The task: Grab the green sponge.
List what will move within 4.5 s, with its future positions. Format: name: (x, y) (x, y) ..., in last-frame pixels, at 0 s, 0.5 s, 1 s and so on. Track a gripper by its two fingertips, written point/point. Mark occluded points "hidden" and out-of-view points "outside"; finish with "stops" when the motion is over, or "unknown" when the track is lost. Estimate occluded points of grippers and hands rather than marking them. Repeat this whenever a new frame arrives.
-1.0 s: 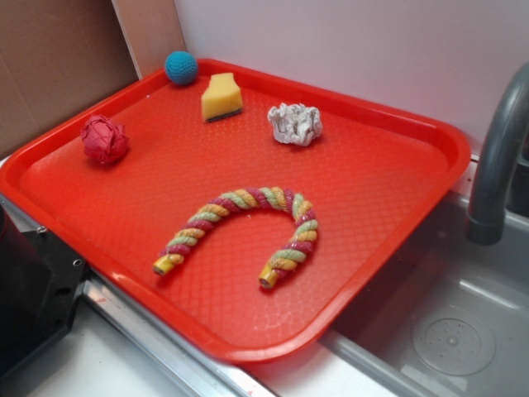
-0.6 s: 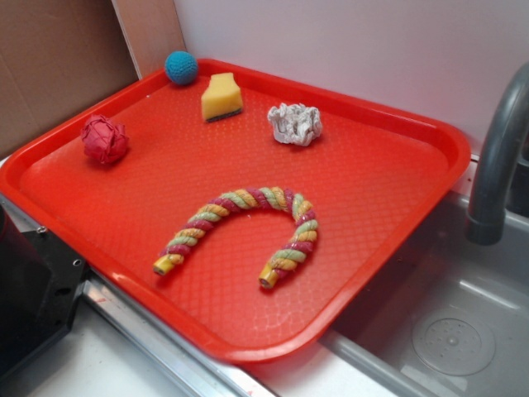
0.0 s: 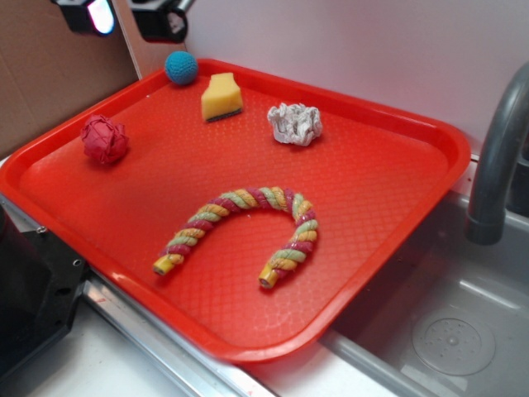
yellow sponge with green pad: (222, 98) (222, 98) (222, 98) (222, 98) (222, 98) (193, 91) (135, 31) (87, 2) (79, 1) (83, 2)
robot's right gripper: (109, 31)/(166, 35) (159, 53)/(214, 45) (180, 59)/(231, 51) (204, 89)/(252, 88) (209, 99)/(252, 98) (197, 101)/(224, 102) (154, 34)/(179, 36) outside outside outside

